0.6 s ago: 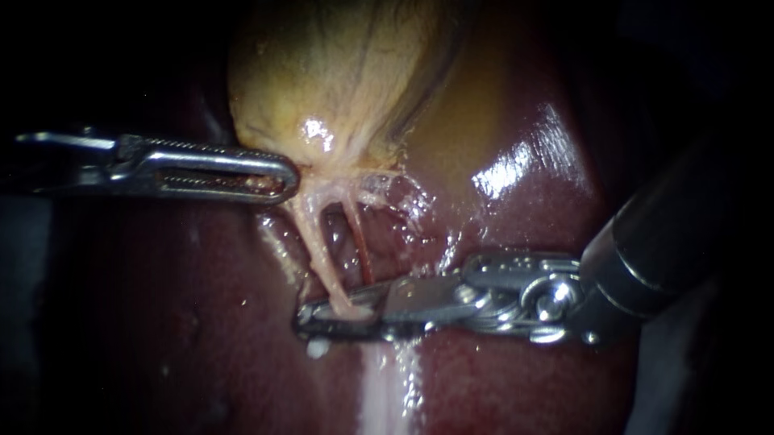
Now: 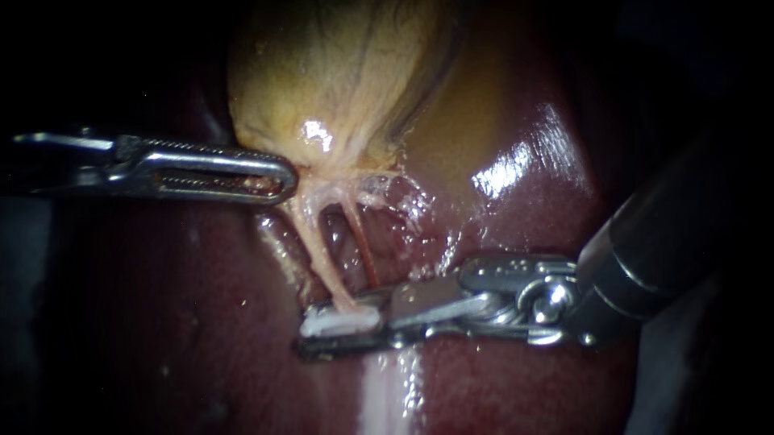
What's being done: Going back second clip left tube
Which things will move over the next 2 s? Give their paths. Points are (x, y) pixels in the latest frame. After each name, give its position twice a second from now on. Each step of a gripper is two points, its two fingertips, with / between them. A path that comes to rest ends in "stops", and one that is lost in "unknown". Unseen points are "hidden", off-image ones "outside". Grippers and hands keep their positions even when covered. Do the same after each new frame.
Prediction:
right gripper: (305, 309)/(298, 348) (313, 289)/(298, 355) (345, 265)/(331, 333) (409, 235)/(402, 309) (457, 205)/(455, 284)

